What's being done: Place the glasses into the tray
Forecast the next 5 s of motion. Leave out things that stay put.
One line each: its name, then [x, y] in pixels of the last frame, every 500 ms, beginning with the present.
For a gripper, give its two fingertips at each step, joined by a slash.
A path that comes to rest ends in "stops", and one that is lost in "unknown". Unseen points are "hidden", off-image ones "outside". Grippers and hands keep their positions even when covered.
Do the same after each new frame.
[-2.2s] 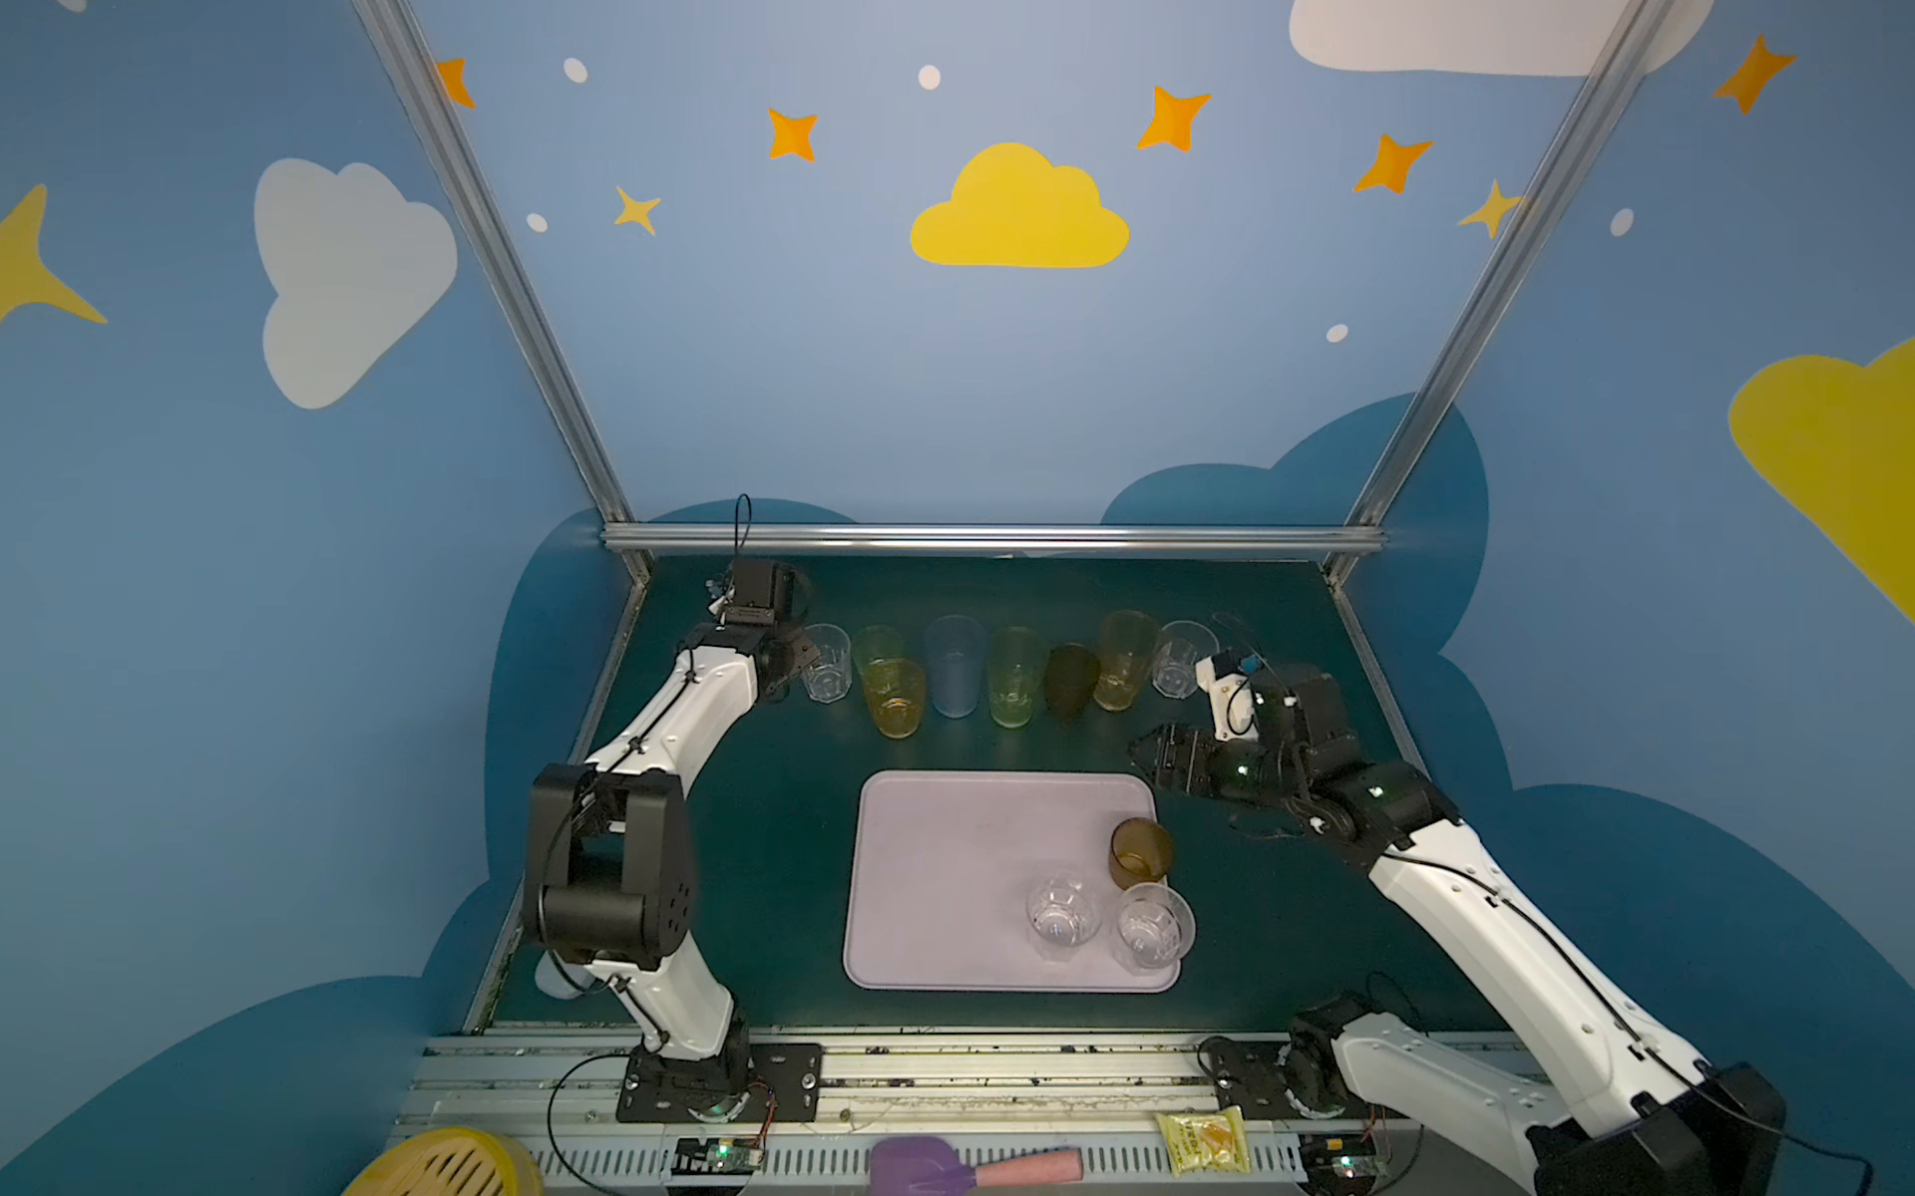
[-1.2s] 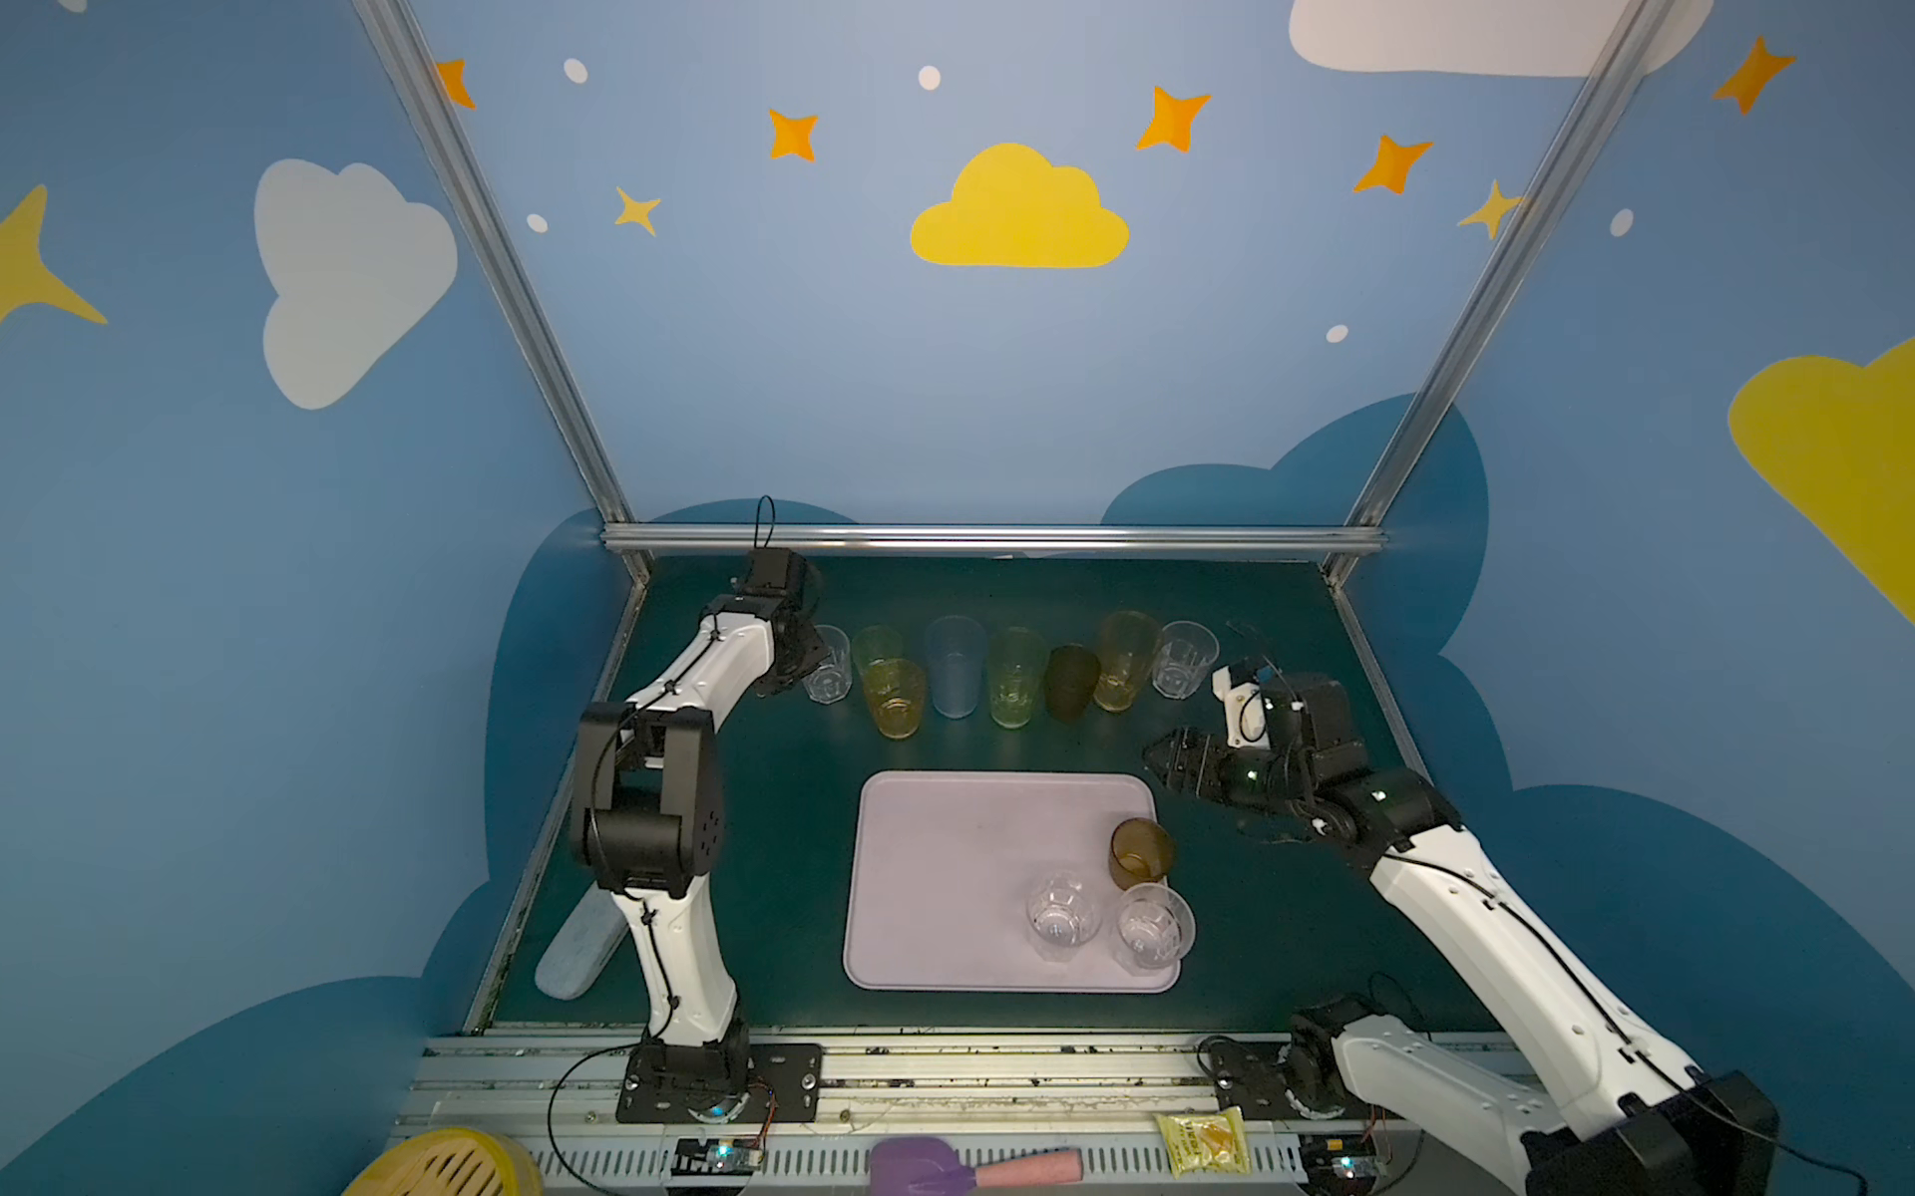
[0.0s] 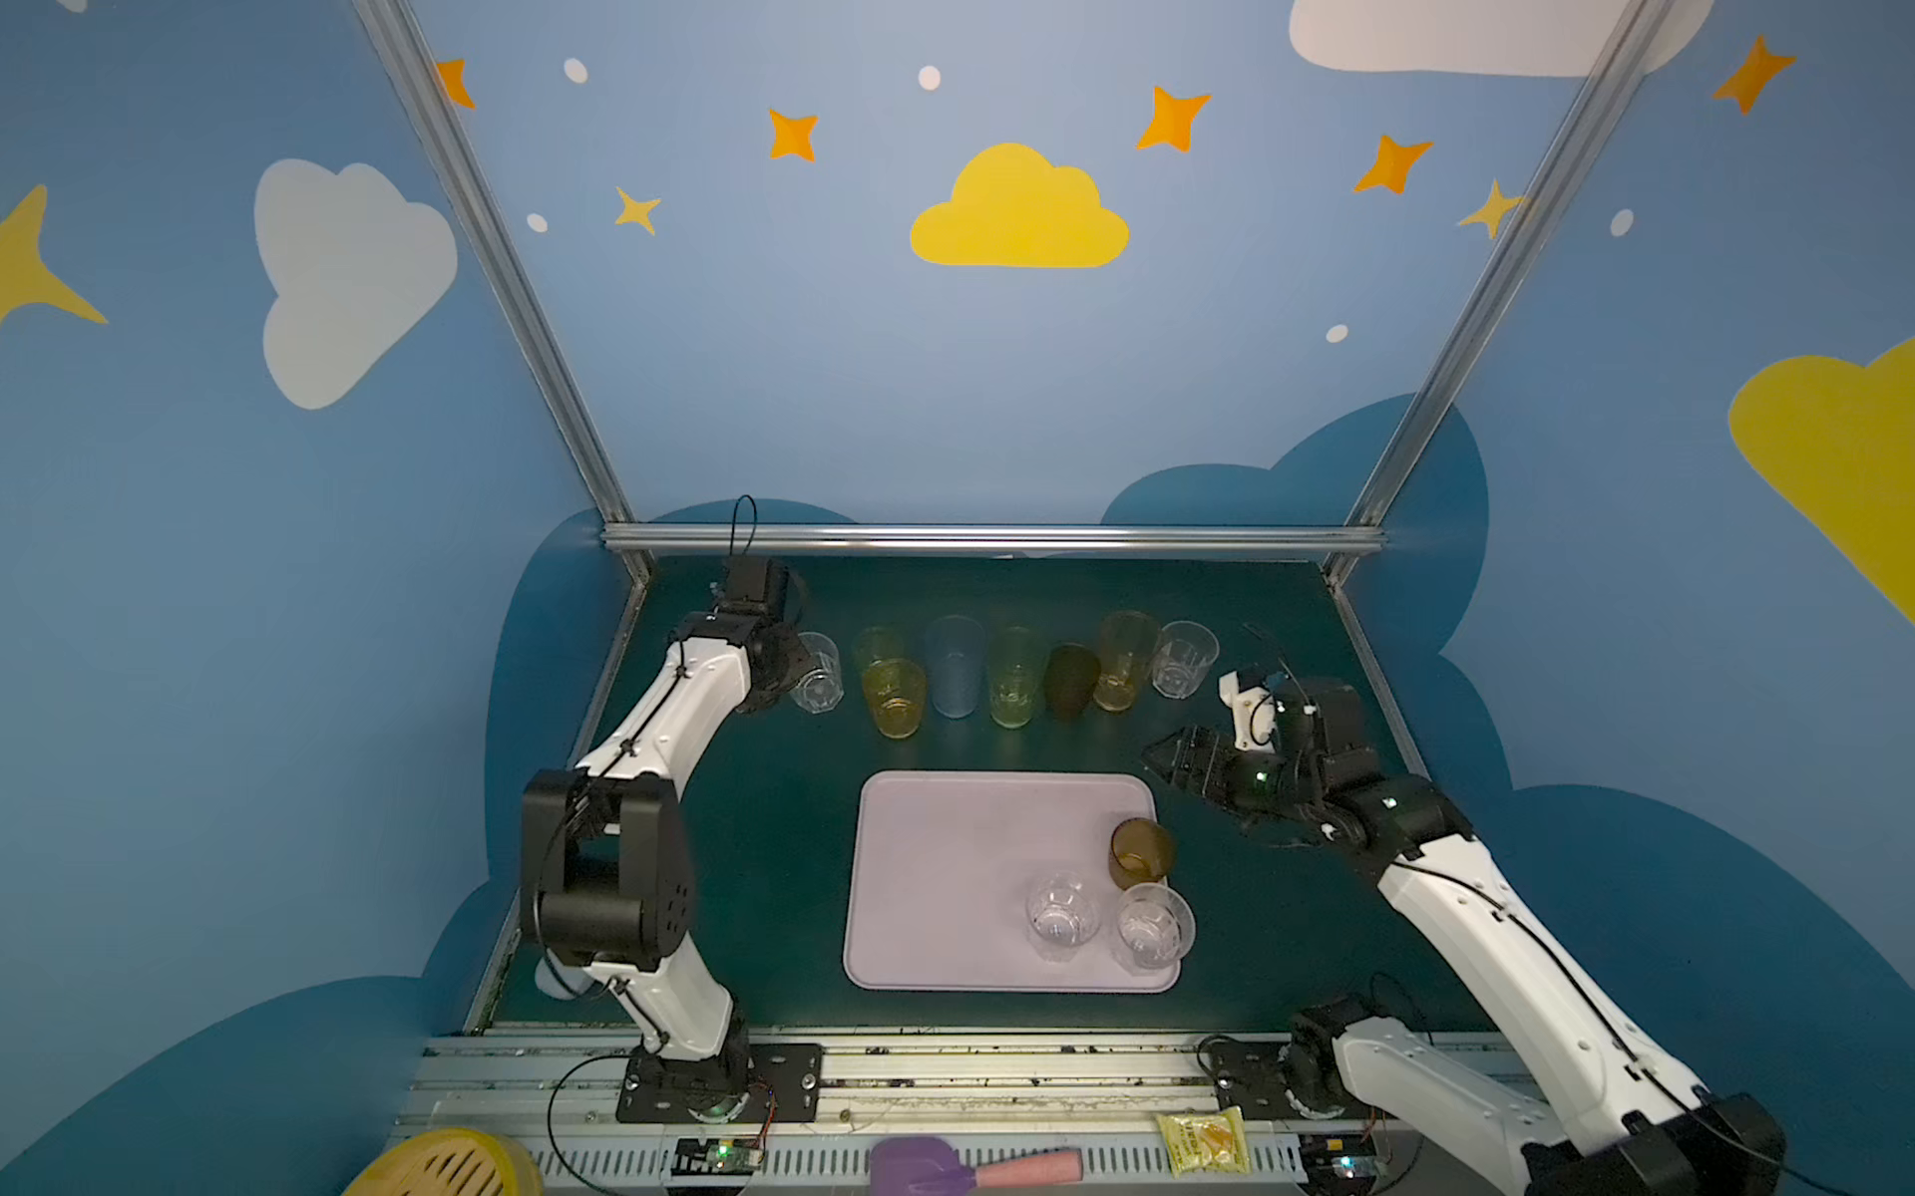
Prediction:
small clear glass: [814, 673] [837, 705] [904, 733] [952, 764] [1001, 795] [1027, 813] [1039, 823] [1048, 830] [1054, 835] stops
robot's left gripper: [777, 675]/[777, 675] [787, 703]/[787, 703] [859, 734]/[860, 734] [935, 770]/[935, 770] [969, 783]/[970, 783] [998, 803]/[999, 803] [1005, 815]/[1005, 815] [1012, 822]/[1012, 822] [1027, 826]/[1028, 826] [1030, 828]/[1031, 828] [1020, 827]/[1042, 830]
robot's right gripper: [1144, 752]/[1190, 772] [1147, 785]/[1187, 809] [1158, 794]/[1196, 817] [1166, 808]/[1202, 829] [1174, 824]/[1209, 845] stops

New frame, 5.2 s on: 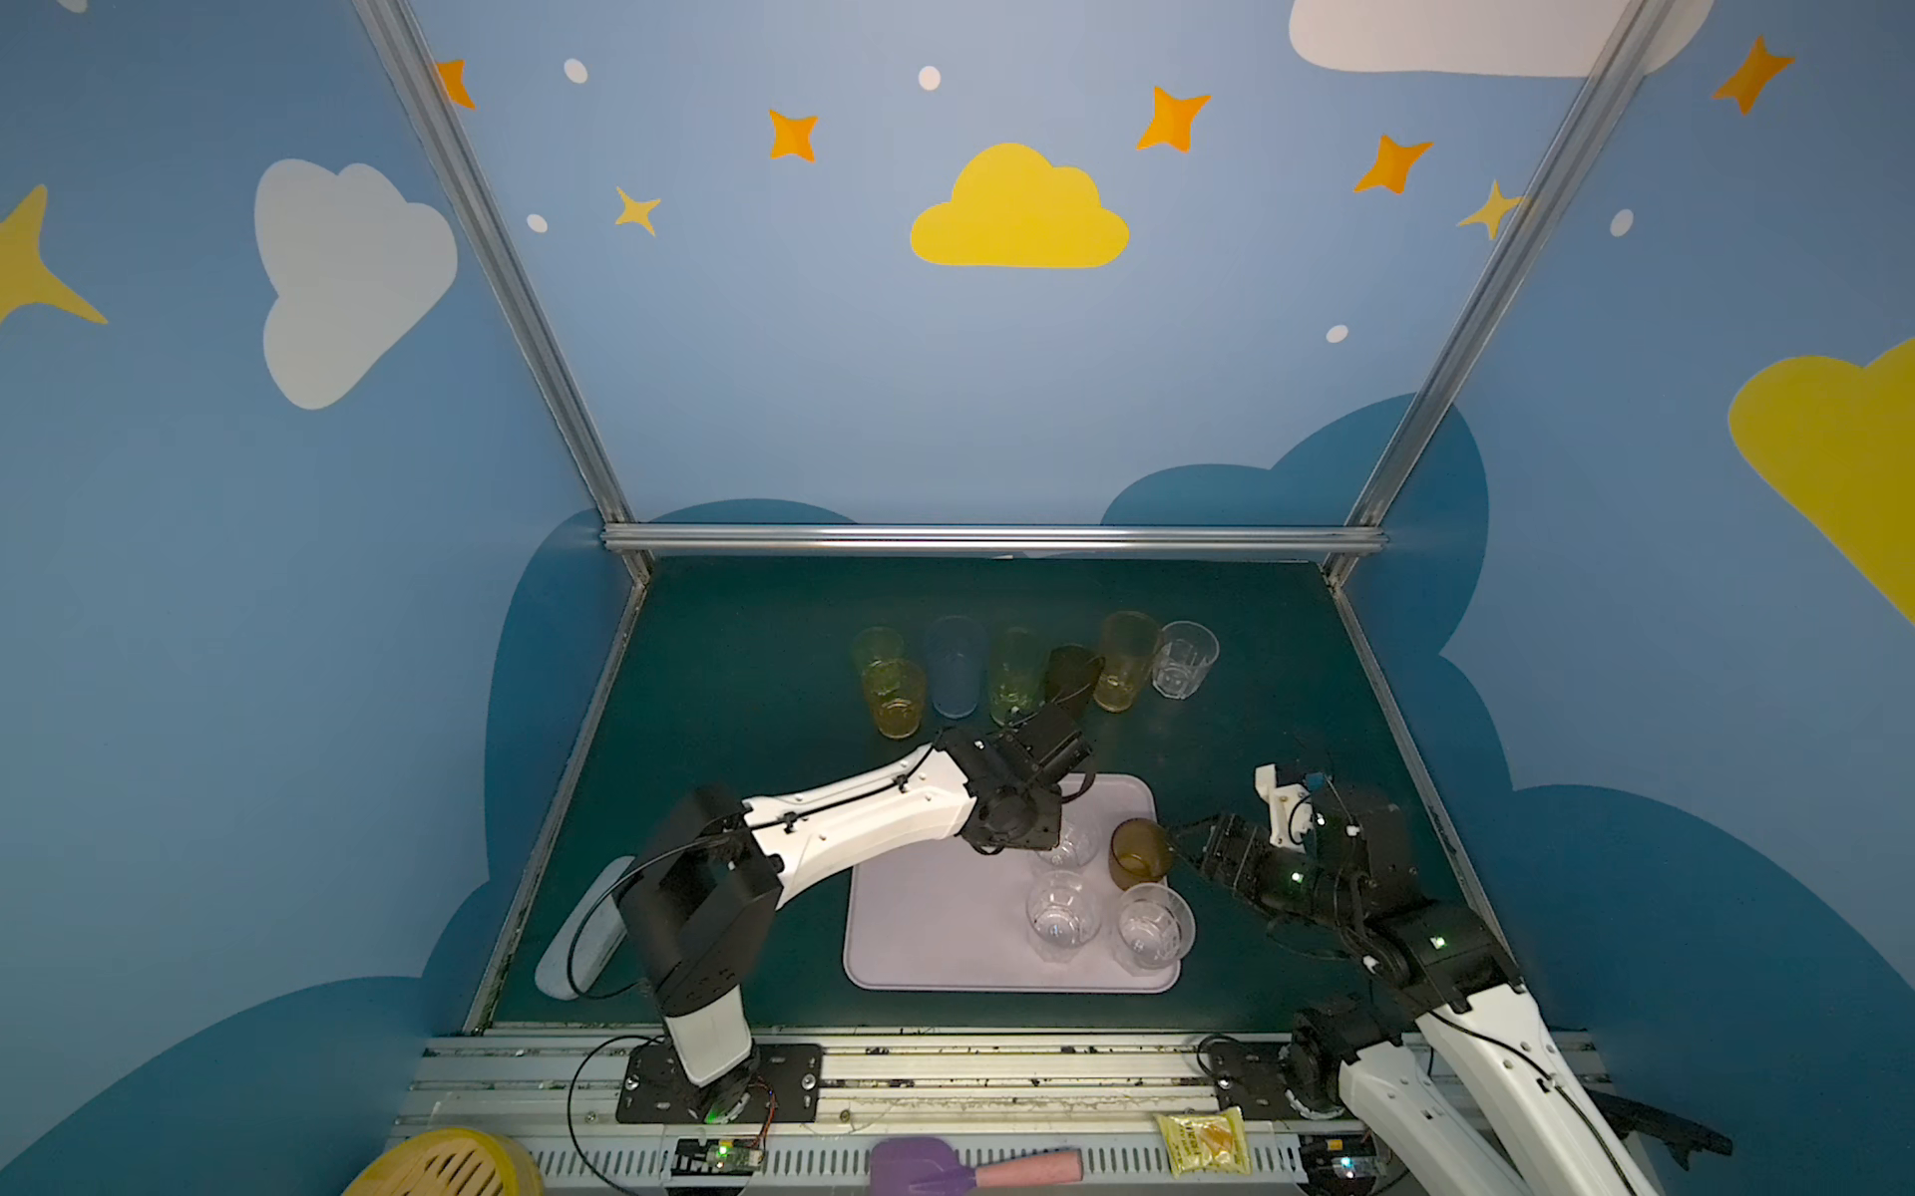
robot's left gripper: [1015, 823]/[1045, 828] [971, 782]/[1032, 790] [866, 767]/[947, 766] [825, 771]/[903, 757] [835, 766]/[913, 753] [853, 742]/[929, 737] [880, 724]/[955, 732] stops
robot's right gripper: [1169, 832]/[1208, 859] [1170, 833]/[1210, 861] [1177, 797]/[1221, 827] [1191, 761]/[1235, 795] [1216, 728]/[1254, 771] [1234, 666]/[1262, 707] [1227, 638]/[1242, 658] [1200, 629]/[1214, 643] [1207, 645]/[1221, 656] stops

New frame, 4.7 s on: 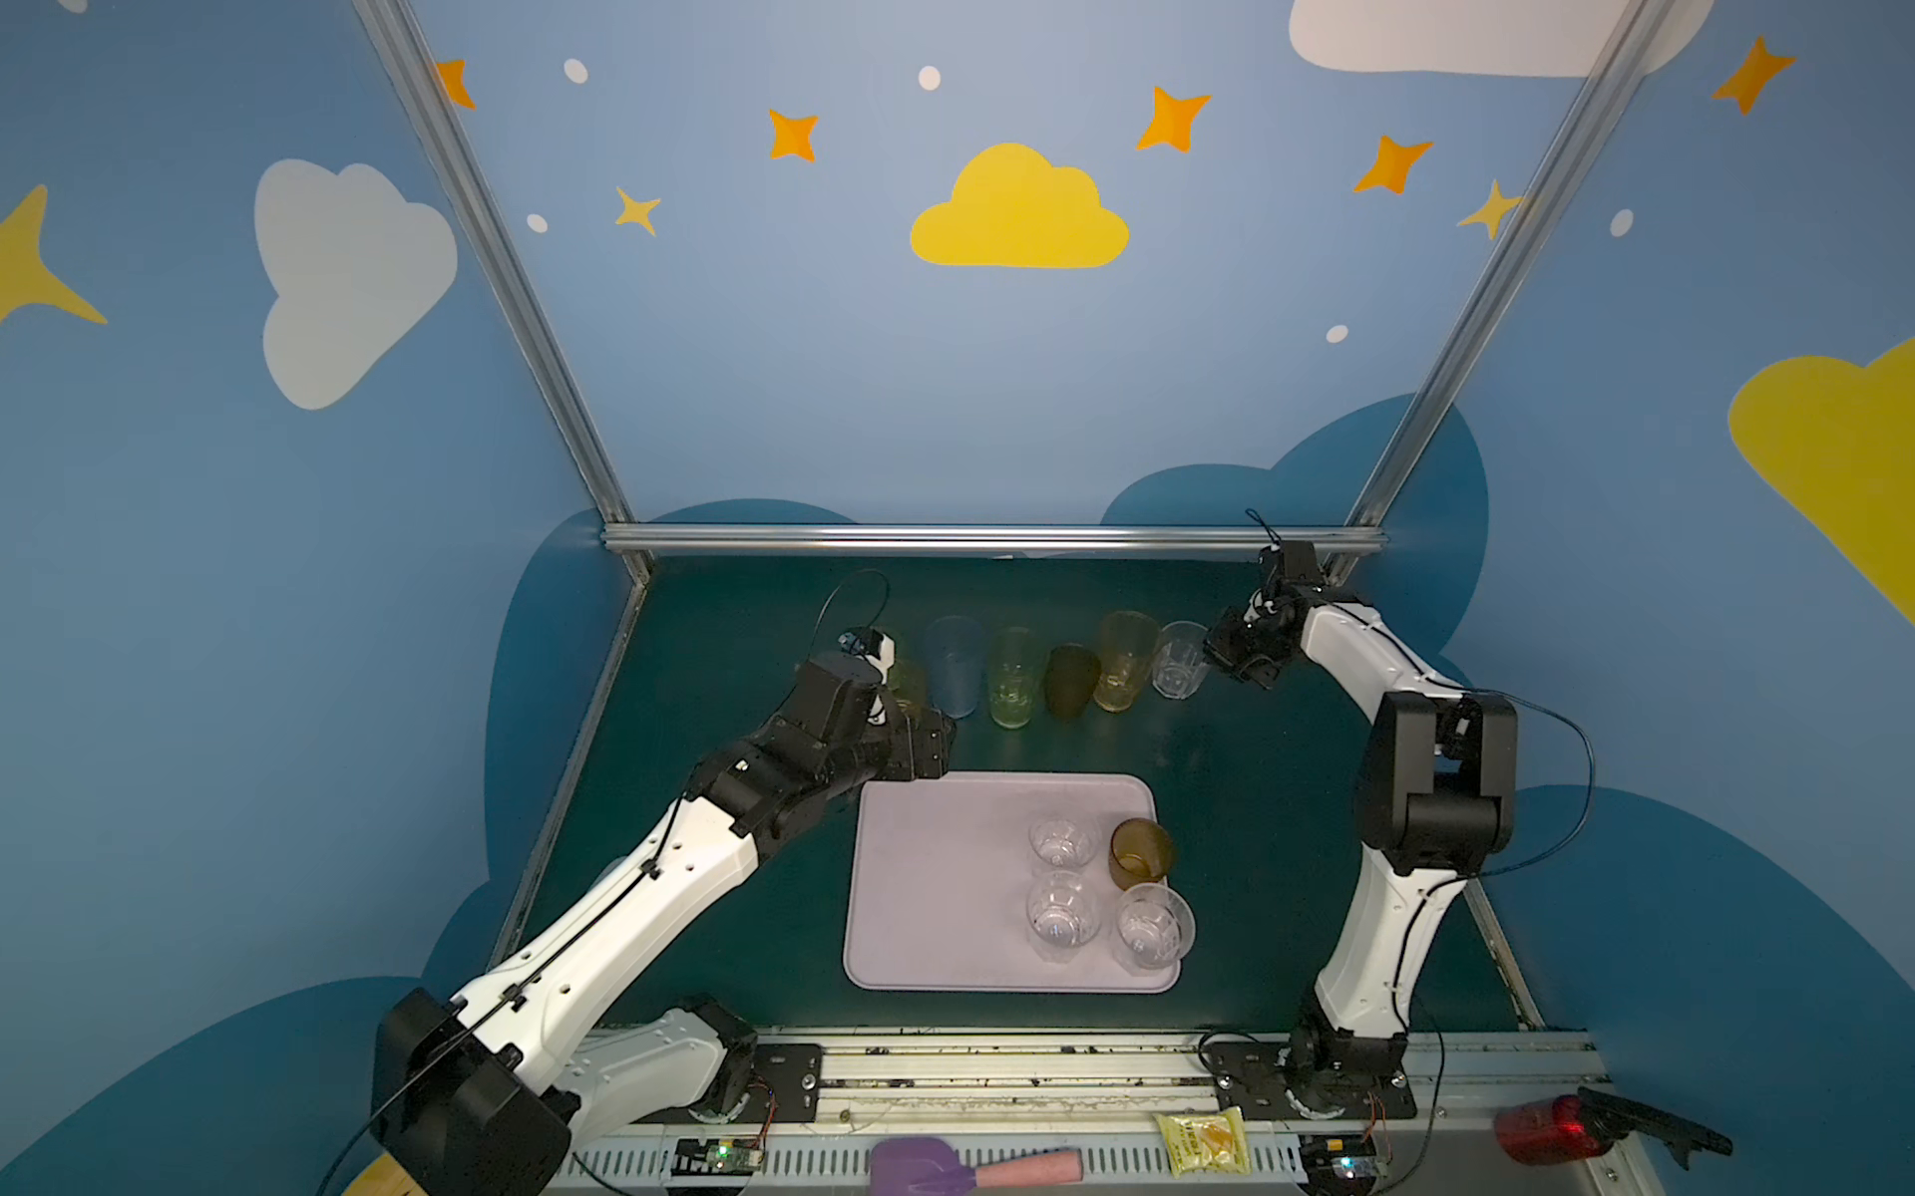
faceted clear glass: [1179, 658] [1176, 661] [1181, 670] [1200, 697] [1203, 718] [1200, 745] [1113, 762] [1043, 804] [1012, 845] [993, 877] [977, 904]
robot's left gripper: [878, 721]/[952, 726] [878, 720]/[952, 725] [873, 718]/[947, 723] [854, 734]/[930, 729] [829, 766]/[904, 750] [820, 801]/[891, 780] stops
robot's right gripper: [1205, 657]/[1211, 662] [1207, 663]/[1209, 665] [1212, 681]/[1212, 681] [1234, 707]/[1234, 707] [1237, 733]/[1237, 733] [1238, 756]/[1238, 756] [1158, 741]/[1158, 741] [1077, 790]/[1077, 790] [1048, 828]/[1048, 828] [1018, 854]/[1018, 854] [1008, 890]/[1008, 890]

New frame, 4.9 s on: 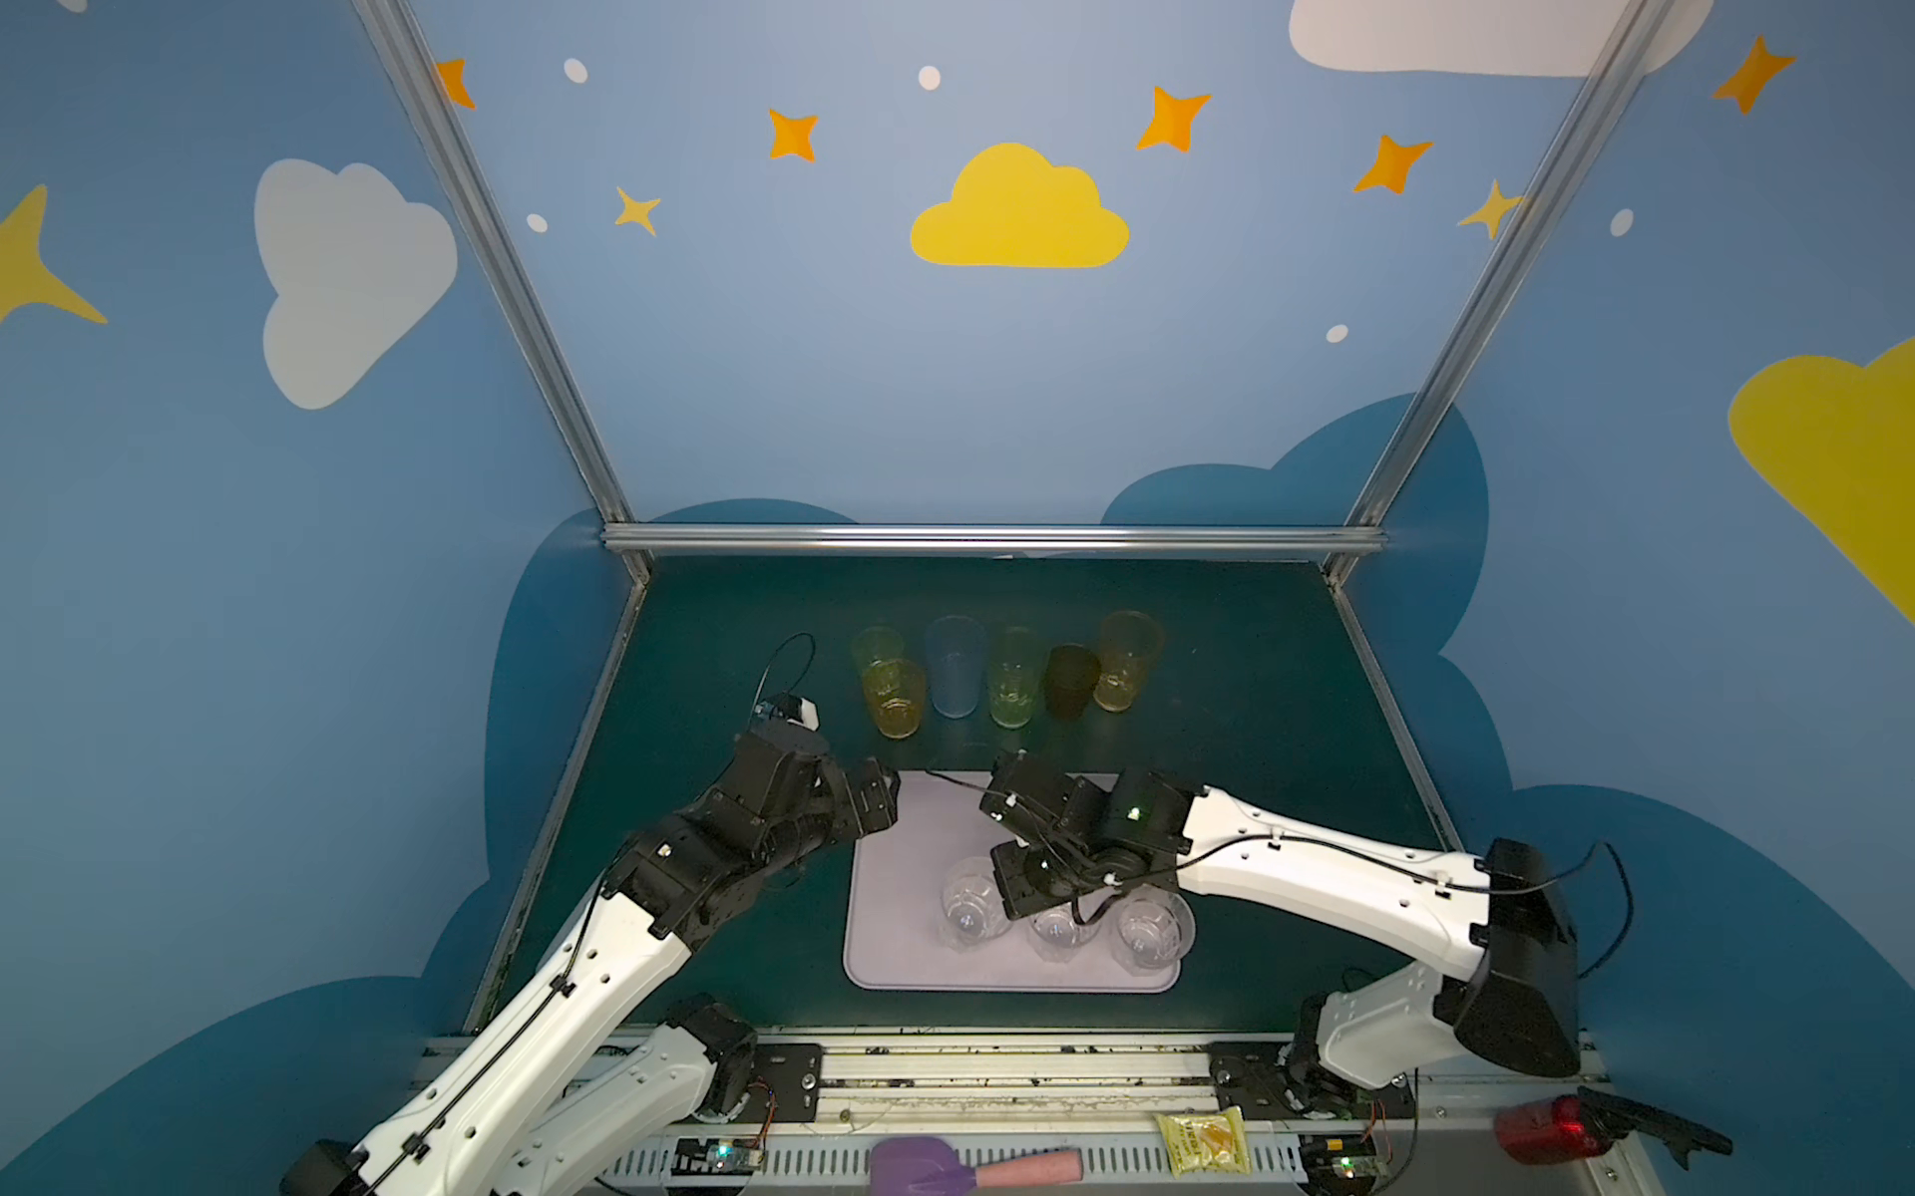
robot's left gripper: [821, 796]/[896, 780] [817, 800]/[892, 784] [812, 801]/[888, 784] [811, 800]/[886, 783] [810, 800]/[885, 783] [808, 800]/[883, 781] [820, 785]/[894, 765] [817, 757]/[889, 730] [804, 751]/[868, 720] [831, 726]/[863, 709] [858, 702]/[882, 690]
robot's right gripper: [1010, 885]/[1010, 885] [1003, 896]/[1003, 896] [1005, 899]/[1005, 898] [992, 898]/[1011, 893] [969, 876]/[1001, 866] [968, 836]/[1025, 820] [1039, 799]/[1101, 789] [1087, 785]/[1146, 783] [1104, 786]/[1161, 790] [1112, 774]/[1165, 781] [1126, 777]/[1178, 786]

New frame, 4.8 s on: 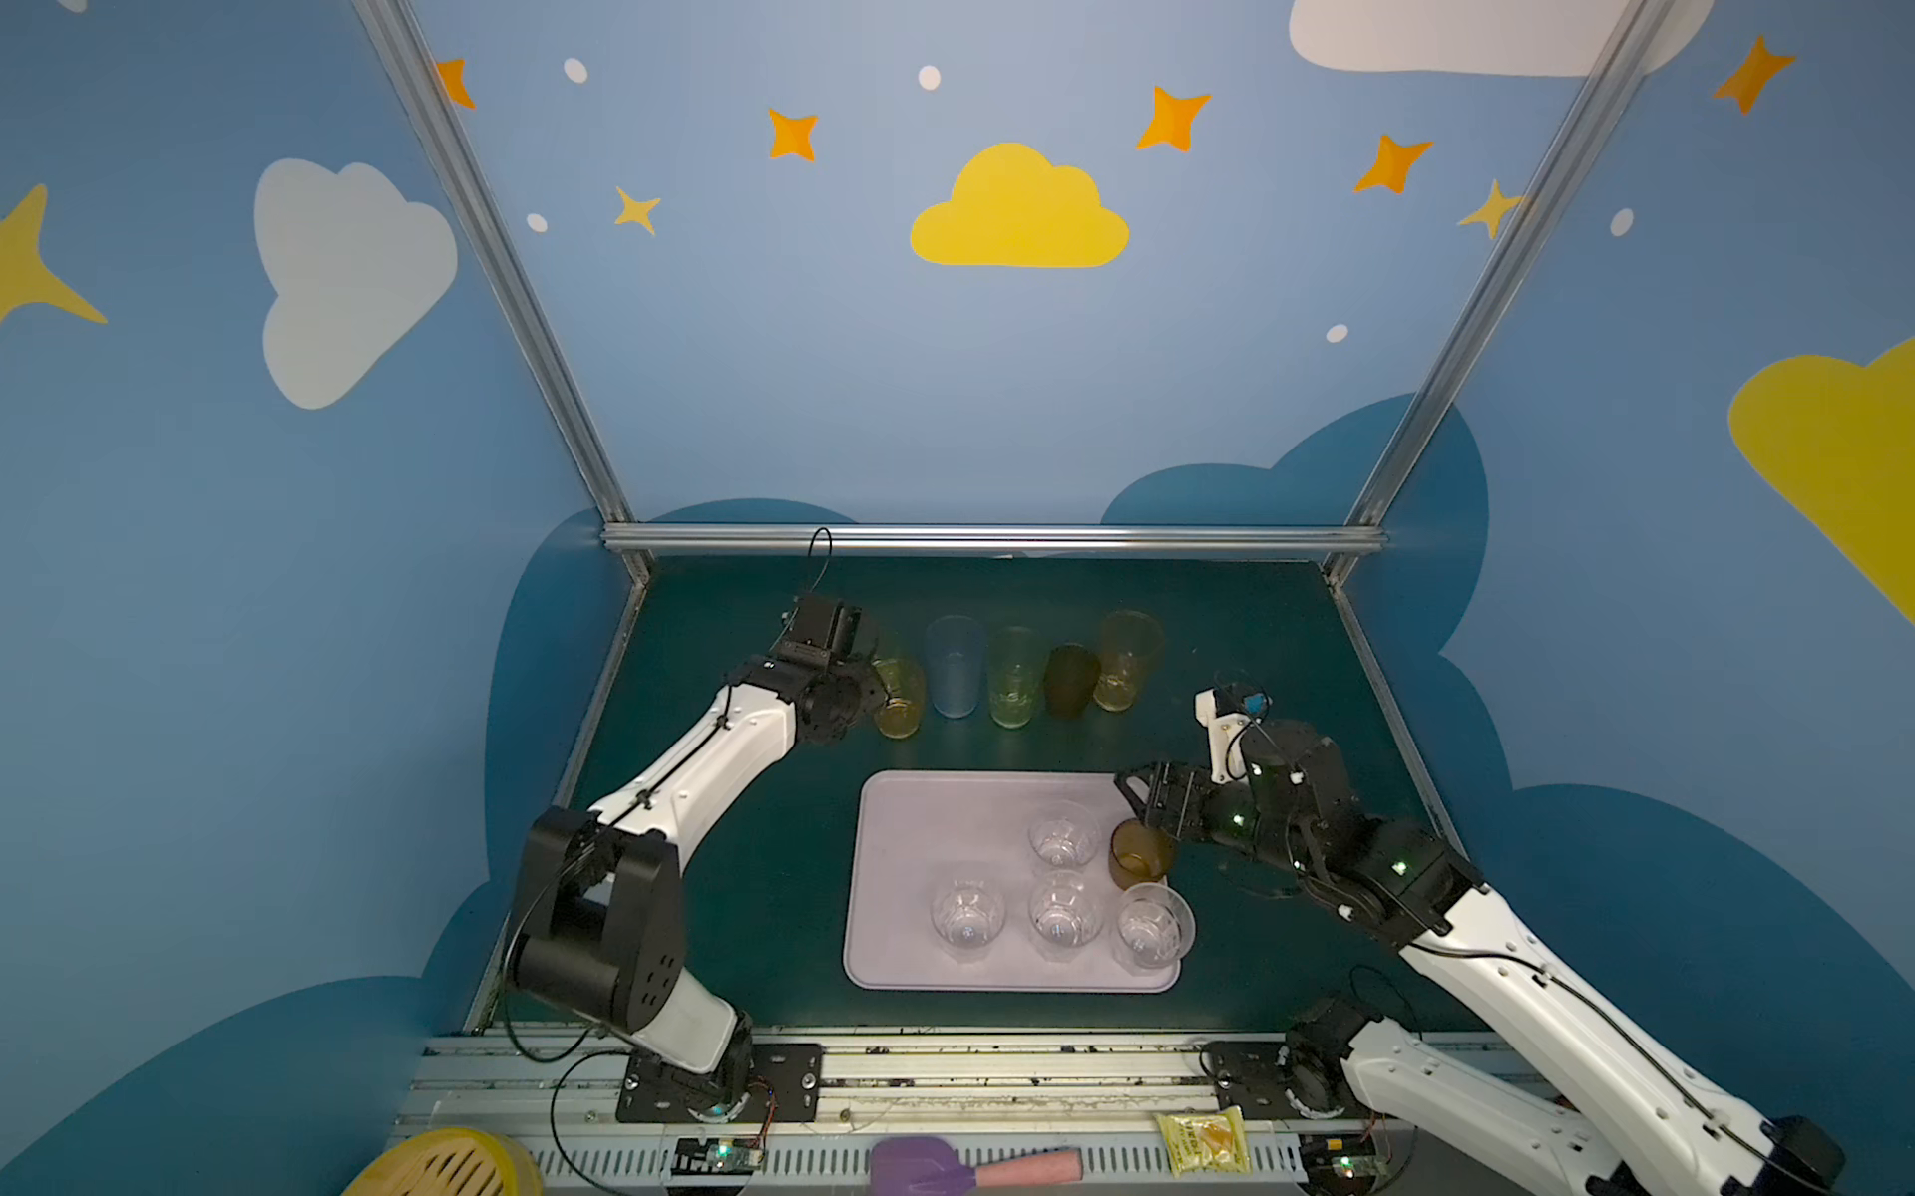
short yellow glass: [895, 700] [895, 700] [895, 700] [901, 703] [898, 709] [902, 709] [911, 723] [908, 742] [907, 755] [924, 770] [953, 780]
robot's left gripper: [852, 704]/[877, 691] [858, 698]/[879, 689] [862, 706]/[879, 698] [870, 703]/[875, 701] [864, 713]/[864, 713] [865, 701]/[865, 701] [874, 729]/[874, 729] [871, 745]/[871, 745] [856, 759]/[856, 759] [888, 776]/[889, 776] [922, 777]/[922, 777]

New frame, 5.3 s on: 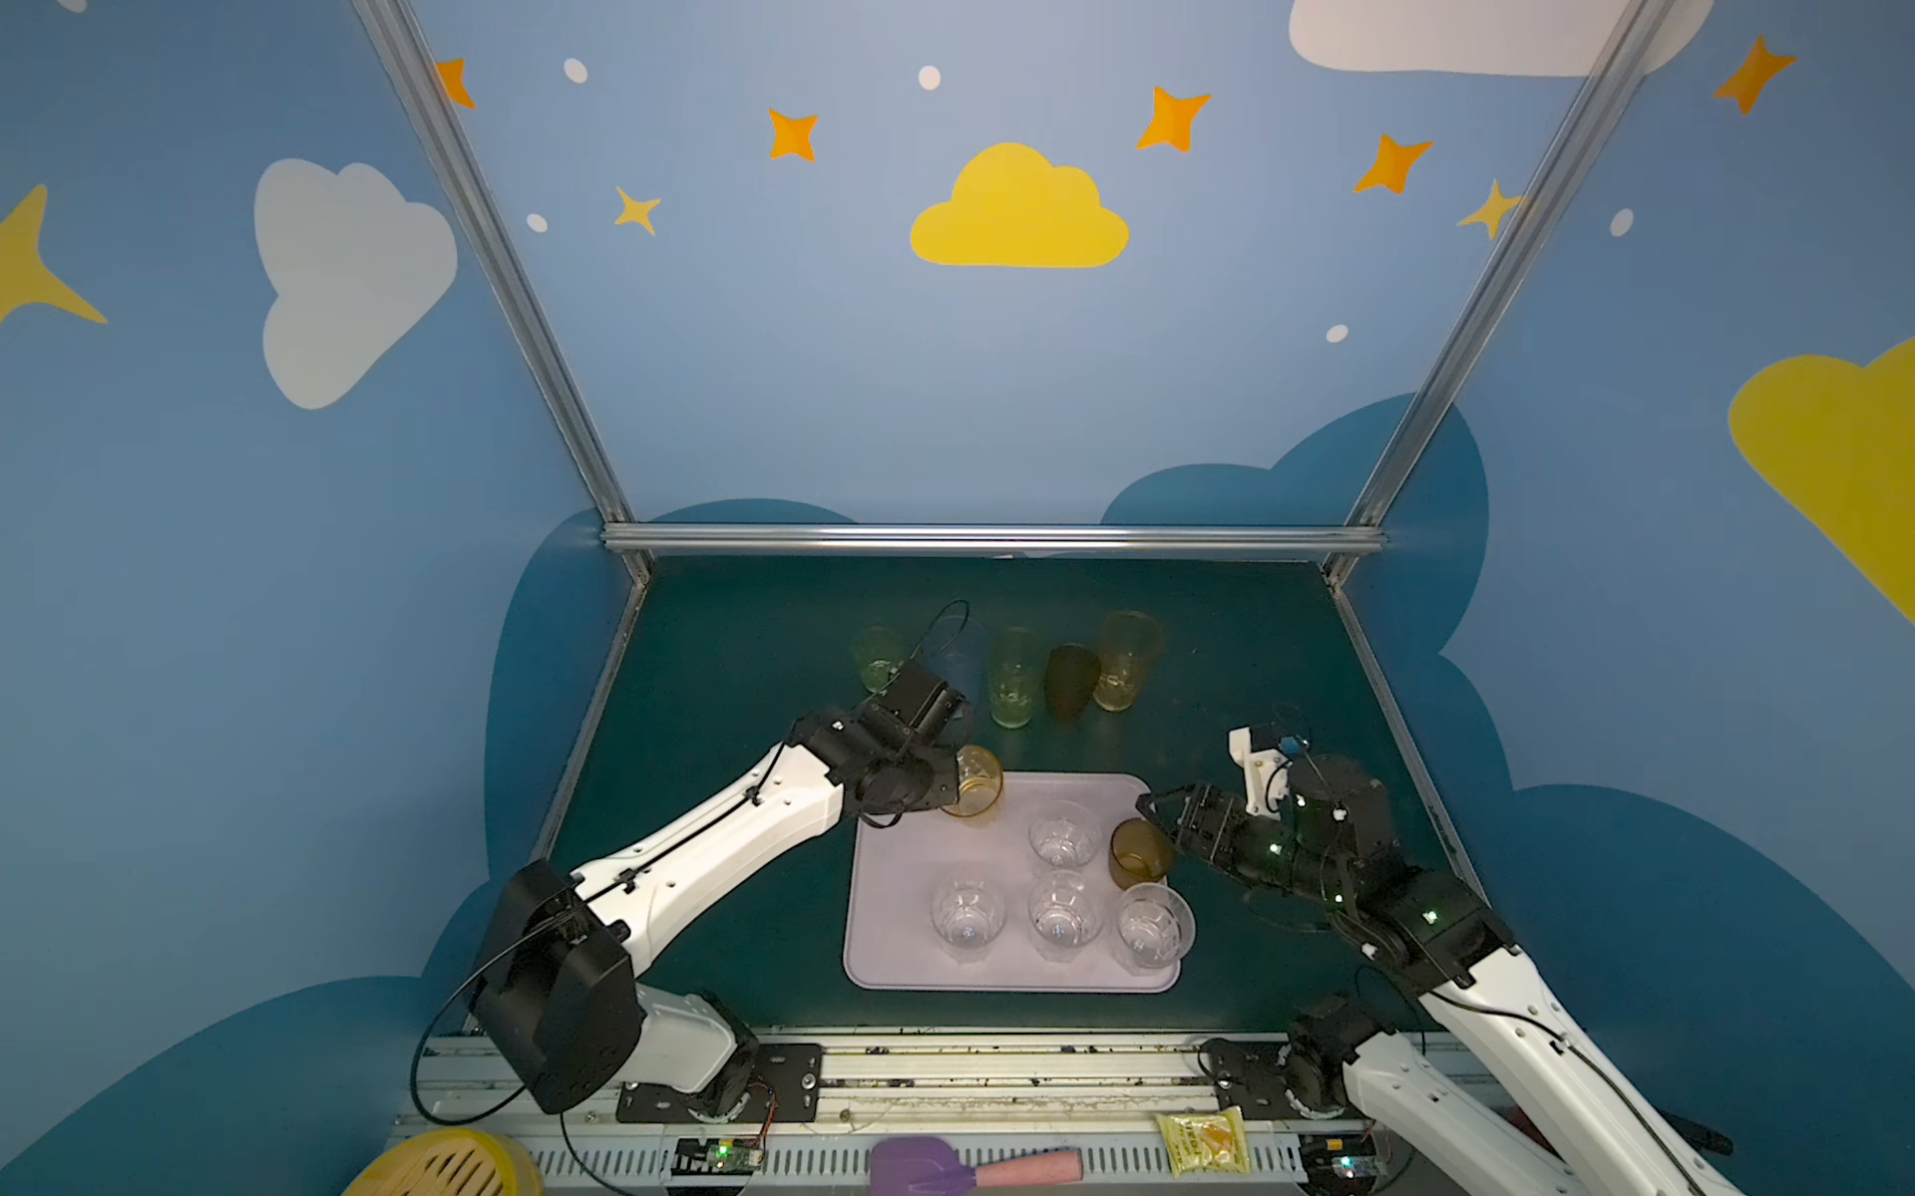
robot's left gripper: [936, 783]/[936, 783] [948, 800]/[949, 800] [948, 803]/[948, 803] [949, 806]/[949, 806] [947, 809]/[953, 809] [918, 802]/[963, 802] [847, 743]/[920, 723] [793, 696]/[858, 664] [811, 669]/[860, 647] [808, 668]/[847, 653] [818, 664]/[839, 657]

